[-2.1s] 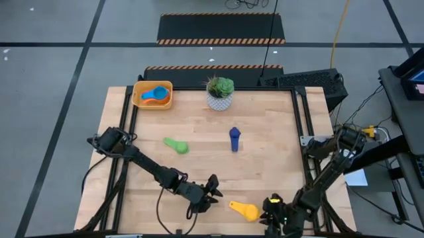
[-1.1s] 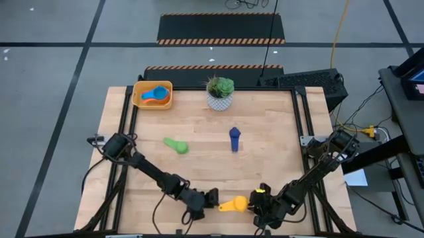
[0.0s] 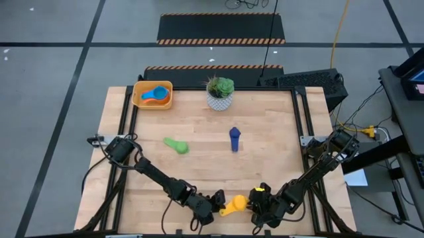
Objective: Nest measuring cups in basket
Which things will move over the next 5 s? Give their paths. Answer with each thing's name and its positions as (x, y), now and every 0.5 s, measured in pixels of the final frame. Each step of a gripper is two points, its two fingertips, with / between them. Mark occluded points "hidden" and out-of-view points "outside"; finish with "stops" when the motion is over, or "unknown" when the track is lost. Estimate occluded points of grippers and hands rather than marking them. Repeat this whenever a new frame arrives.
yellow measuring cup: (235, 205) (235, 204) (237, 194) (238, 194) (238, 192) (237, 184) (235, 175) (231, 166) (224, 155) stops
robot's left gripper: (225, 209)/(220, 211) (222, 212)/(222, 212) (227, 206)/(227, 206) (229, 205)/(229, 205) (230, 204)/(230, 205) (231, 204)/(231, 204) (223, 183)/(223, 186) (222, 188)/(221, 192) (223, 164)/(220, 169) (226, 158)/(223, 161) (223, 160)/(223, 160)
robot's right gripper: (247, 207)/(247, 205) (246, 206)/(246, 203) (240, 207)/(240, 200) (233, 207)/(233, 199) (233, 209)/(232, 203) (230, 202)/(230, 199) (232, 183)/(232, 183) (219, 159)/(219, 159) (213, 151)/(213, 151) stops

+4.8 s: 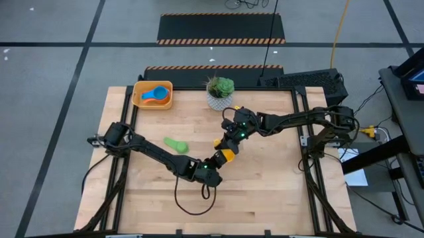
yellow measuring cup: (225, 152) (223, 152) (213, 146) (188, 123) (164, 98) (160, 91) (158, 88) (157, 91) stops
robot's left gripper: (224, 159)/(222, 159) (222, 160)/(222, 160) (216, 157)/(216, 157) (197, 133)/(197, 133) (174, 106)/(174, 106) (164, 92)/(165, 92) (166, 93)/(166, 93) (165, 93)/(165, 94) (167, 93)/(168, 95) (170, 127)/(170, 129) (166, 129)/(165, 134)
robot's right gripper: (215, 150)/(215, 150) (215, 152)/(215, 150) (223, 133)/(223, 126) (235, 134)/(236, 125) (238, 148)/(238, 140) (237, 149)/(237, 140) (237, 149)/(237, 139) (237, 150)/(237, 141) (237, 151)/(237, 141) (233, 153)/(234, 143) (233, 156)/(233, 146)

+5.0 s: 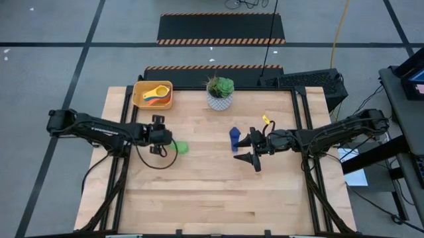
green measuring cup: (177, 145) (181, 150) (182, 151) (182, 151) (184, 148) (194, 143) (202, 142) (206, 144) (207, 146) (209, 144) (211, 143)
robot's left gripper: (166, 129)/(165, 134) (173, 140)/(172, 146) (170, 151)/(169, 156) (171, 158)/(169, 164) (174, 157)/(173, 159) (184, 152)/(184, 152) (193, 152)/(193, 152) (195, 155)/(195, 155) (195, 157)/(195, 160) (187, 158)/(188, 167) (192, 156)/(192, 163)
robot's right gripper: (233, 156)/(233, 146) (234, 157)/(233, 147) (234, 157)/(233, 147) (234, 158)/(233, 148) (234, 158)/(232, 147) (230, 153)/(230, 141) (216, 143)/(218, 132) (213, 141)/(214, 134) (213, 136)/(213, 136) (215, 129)/(215, 129) (220, 139)/(220, 139)

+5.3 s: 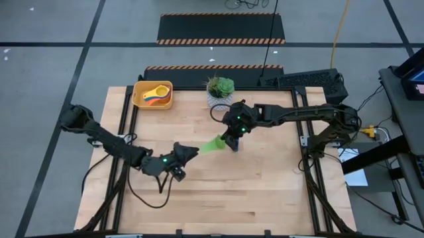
green measuring cup: (213, 144) (215, 146) (215, 147) (210, 161) (205, 179) (207, 175) (204, 167) (202, 158) (202, 151) (201, 144) (201, 140)
robot's left gripper: (199, 150)/(198, 154) (204, 150)/(203, 152) (205, 150)/(205, 151) (202, 157)/(202, 157) (194, 177)/(194, 177) (196, 172)/(196, 173) (199, 162)/(199, 164) (185, 154)/(187, 160) (196, 159)/(195, 166) (204, 149)/(201, 155) (203, 146)/(202, 147)
robot's right gripper: (221, 139)/(221, 139) (222, 141)/(222, 141) (221, 141)/(221, 141) (219, 145)/(219, 141) (207, 162)/(205, 154) (205, 177)/(202, 171) (204, 176)/(204, 175) (201, 158)/(201, 158) (197, 142)/(197, 142) stops

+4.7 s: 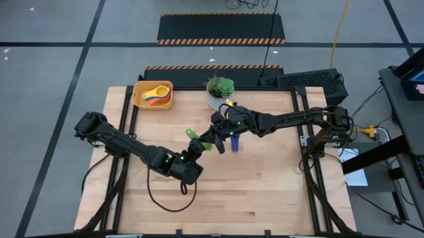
green measuring cup: (201, 141) (200, 140) (200, 139) hidden hidden hidden hidden hidden hidden (158, 93) (158, 93)
robot's left gripper: (205, 148)/(201, 153) (203, 146)/(203, 146) (203, 146)/(203, 146) (192, 134)/(192, 134) (168, 101)/(168, 102) (163, 88)/(163, 89) (166, 93)/(167, 94) (167, 91)/(170, 94) (174, 88)/(177, 93) (182, 93)/(185, 99) (183, 93)/(187, 99)
robot's right gripper: (198, 141)/(198, 141) (198, 141)/(198, 141) (198, 141)/(198, 139) (211, 129)/(214, 120) (230, 138)/(231, 129) (237, 135)/(238, 126) (237, 134)/(238, 125) (237, 134)/(238, 125) (232, 145)/(234, 136) (234, 154)/(234, 145) (232, 149)/(232, 146)

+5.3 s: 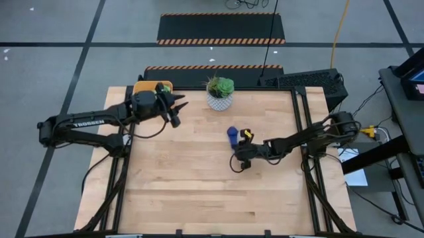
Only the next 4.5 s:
dark blue measuring cup: (233, 137) (229, 136) (226, 135) (221, 134) (205, 124) (202, 123) (209, 128) (219, 128) (225, 126) (226, 134)
robot's left gripper: (185, 96)/(188, 102) (201, 119)/(202, 128) (222, 130)/(222, 144) (228, 135)/(228, 137) (210, 119)/(210, 119) (205, 121)/(206, 122) (216, 129)/(216, 130) (217, 132)/(217, 135) (204, 131)/(207, 141) (228, 154)/(226, 160)
robot's right gripper: (231, 146)/(231, 146) (230, 141)/(230, 141) (227, 137)/(227, 137) (227, 137)/(227, 137) (228, 131)/(230, 126) (219, 128)/(224, 121) (215, 130)/(218, 123) (217, 126)/(218, 125) (227, 122)/(228, 121) (229, 132)/(229, 131)

